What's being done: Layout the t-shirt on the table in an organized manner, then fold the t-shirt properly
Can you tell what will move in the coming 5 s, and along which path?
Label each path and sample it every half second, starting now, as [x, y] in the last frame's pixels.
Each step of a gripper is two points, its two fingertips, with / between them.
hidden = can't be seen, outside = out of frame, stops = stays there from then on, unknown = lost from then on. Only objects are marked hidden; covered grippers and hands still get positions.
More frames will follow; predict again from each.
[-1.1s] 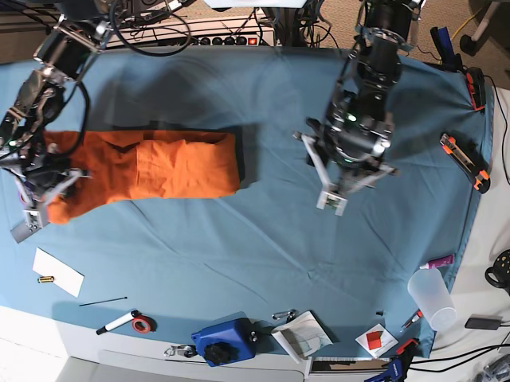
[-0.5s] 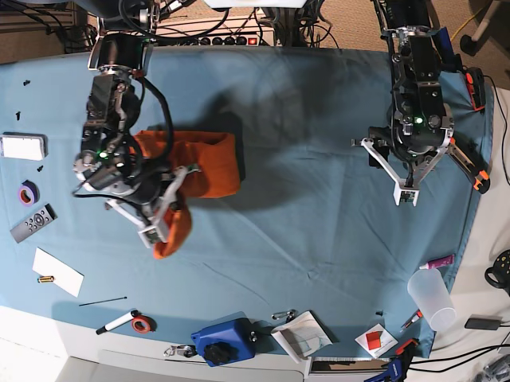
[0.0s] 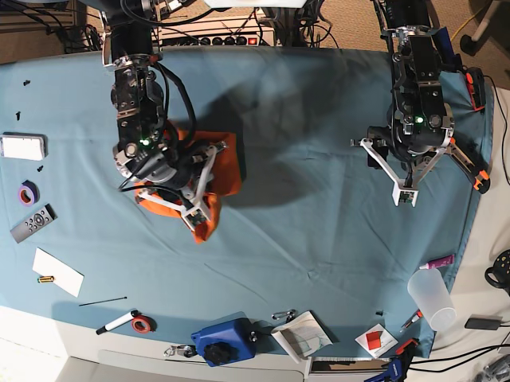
orange t-shirt: [190, 177] [190, 169] [191, 169] [193, 170] [198, 170] [191, 170] [191, 170] [191, 170] [193, 168] [194, 166] [196, 163]
robot's left gripper: [402, 170]/[379, 169] [398, 172]/[375, 171] [335, 187]/[314, 178] [249, 196]/[229, 176] [202, 178]/[185, 160] [221, 177]/[208, 167] [241, 220]/[212, 201] [242, 178]/[211, 167] [248, 169]/[220, 164] [227, 170]/[222, 169] [230, 159]/[225, 157]
robot's right gripper: [205, 176]/[195, 182] [251, 172]/[240, 182] [156, 211]/[152, 212] [157, 162]/[154, 163] [183, 151]/[181, 152] [135, 148]/[133, 148] [134, 148]/[132, 148] [131, 148]/[129, 148] [132, 148]/[130, 148] [132, 148]/[130, 148] [117, 156]/[115, 156]

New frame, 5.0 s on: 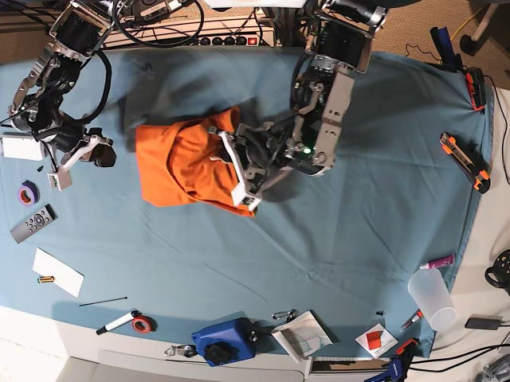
orange t-shirt: [196, 163] [255, 173] [236, 192] [227, 202] stops
robot's left gripper: [230, 159]/[225, 157] [295, 181]/[291, 177] [260, 223]/[259, 217] [237, 253]/[233, 232] [295, 297]/[294, 296] [346, 269]/[345, 269] [400, 195]/[400, 195] [409, 108]/[409, 108] [418, 51]/[418, 50] [413, 10]/[412, 10] outside
robot's right gripper: [117, 156]/[115, 156] [113, 156]/[111, 156] [112, 155]/[110, 155] [112, 155]/[110, 155] [114, 159]/[112, 159] [113, 167]/[112, 167] [121, 163]/[121, 163] [136, 105]/[136, 105] [149, 42]/[149, 42] [143, 4]/[143, 4] outside

